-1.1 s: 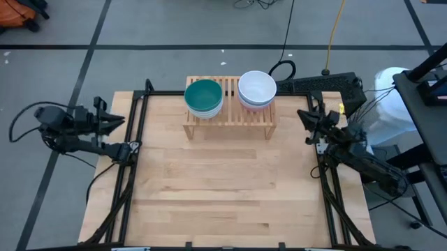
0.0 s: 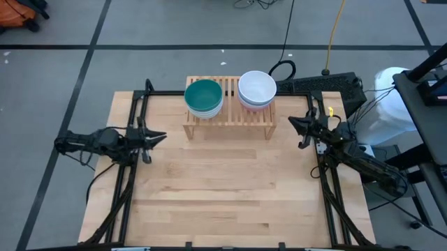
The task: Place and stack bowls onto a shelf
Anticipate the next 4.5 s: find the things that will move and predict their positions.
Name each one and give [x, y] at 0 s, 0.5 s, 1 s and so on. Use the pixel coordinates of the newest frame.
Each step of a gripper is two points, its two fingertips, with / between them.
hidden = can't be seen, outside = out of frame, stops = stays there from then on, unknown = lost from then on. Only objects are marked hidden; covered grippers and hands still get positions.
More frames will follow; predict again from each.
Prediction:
robot's left gripper: [167, 134]/[167, 136] [173, 139]/[173, 141] stops
robot's right gripper: [287, 119]/[287, 119] [283, 124]/[283, 124] stops

